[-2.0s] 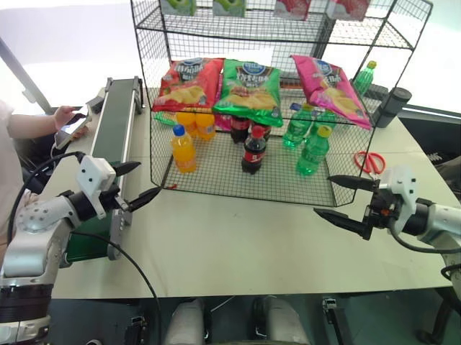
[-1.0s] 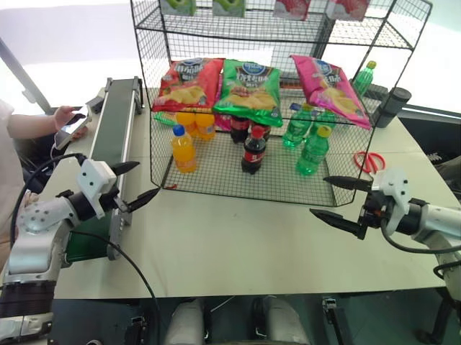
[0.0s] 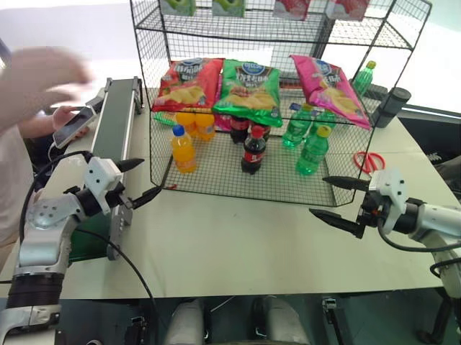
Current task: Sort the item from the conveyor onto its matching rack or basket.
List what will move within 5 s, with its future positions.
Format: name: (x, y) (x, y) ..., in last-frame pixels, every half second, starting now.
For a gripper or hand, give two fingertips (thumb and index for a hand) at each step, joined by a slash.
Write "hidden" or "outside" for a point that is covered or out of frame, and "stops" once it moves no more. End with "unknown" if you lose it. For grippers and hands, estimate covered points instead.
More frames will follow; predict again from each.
pink chip bag: (329, 89) (331, 91) (291, 97) (92, 87) (82, 55) (125, 92) (117, 99) (116, 110) (113, 124) (111, 137) (108, 151)
left gripper: (145, 160)/(163, 187) (149, 158)/(168, 184) (152, 165)/(172, 188) (153, 166)/(173, 190) (150, 168)/(170, 192) (141, 164)/(163, 188) (141, 166)/(164, 188) (119, 158)/(144, 185) (97, 167)/(109, 192) (82, 175)/(77, 196) (74, 178)/(60, 195)
right gripper: (321, 179)/(308, 209) (322, 178)/(308, 209) (320, 177)/(307, 208) (319, 177)/(306, 209) (301, 182)/(294, 214) (286, 174)/(277, 206) (287, 172)/(278, 204) (279, 172)/(270, 206) (265, 175)/(257, 208) (256, 177)/(249, 212) (251, 180)/(245, 214)
hand on the right: (76, 96)/(92, 76) (316, 69)/(323, 54) (285, 73)/(294, 63) (52, 48)/(61, 40) (61, 47)/(71, 35) (140, 109)/(144, 98) (127, 97)/(136, 85) (37, 177)/(51, 172) outside outside outside

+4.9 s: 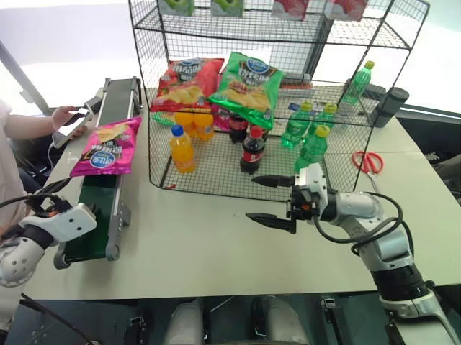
pink chip bag: (109, 148) (107, 161) (105, 174) (104, 178) (86, 147) (164, 165) (215, 172) (251, 164) (288, 155) (327, 104) (333, 85)
left gripper: (72, 178)/(58, 196) (83, 181)/(71, 193) (93, 184)/(85, 191) (98, 185)/(91, 191) (84, 156)/(79, 162) (163, 177)/(158, 180) (202, 183)/(197, 185) (197, 178)/(198, 188) (192, 173)/(198, 190) (210, 148)/(226, 168) (220, 141)/(240, 164)
right gripper: (251, 180)/(245, 214) (251, 180)/(245, 214) (252, 180)/(245, 214) (253, 179)/(246, 213) (254, 178)/(249, 211) (264, 186)/(269, 213) (264, 190)/(267, 213) (284, 187)/(284, 200) (304, 183)/(301, 187) (364, 115)/(355, 127) (366, 88)/(361, 99)

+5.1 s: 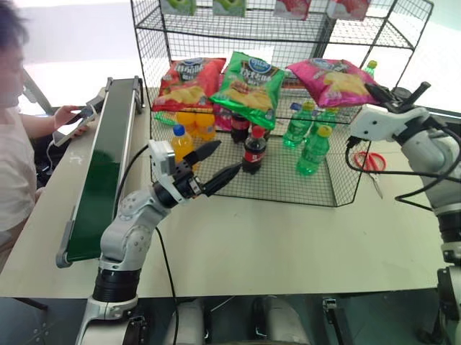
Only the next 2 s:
pink chip bag: (334, 82) (329, 82) (323, 84) stops
smartphone: (73, 125) (73, 127) (73, 126) (63, 126) (61, 128)
right gripper: (364, 84)/(360, 95) (350, 94)/(343, 102) (332, 107)/(323, 111) (330, 109)/(325, 113) (332, 103)/(323, 112)
hand on the left: (81, 107)/(89, 127) (80, 107)/(88, 128) (79, 107)/(86, 128) (68, 109)/(79, 129) (66, 114)/(78, 132)

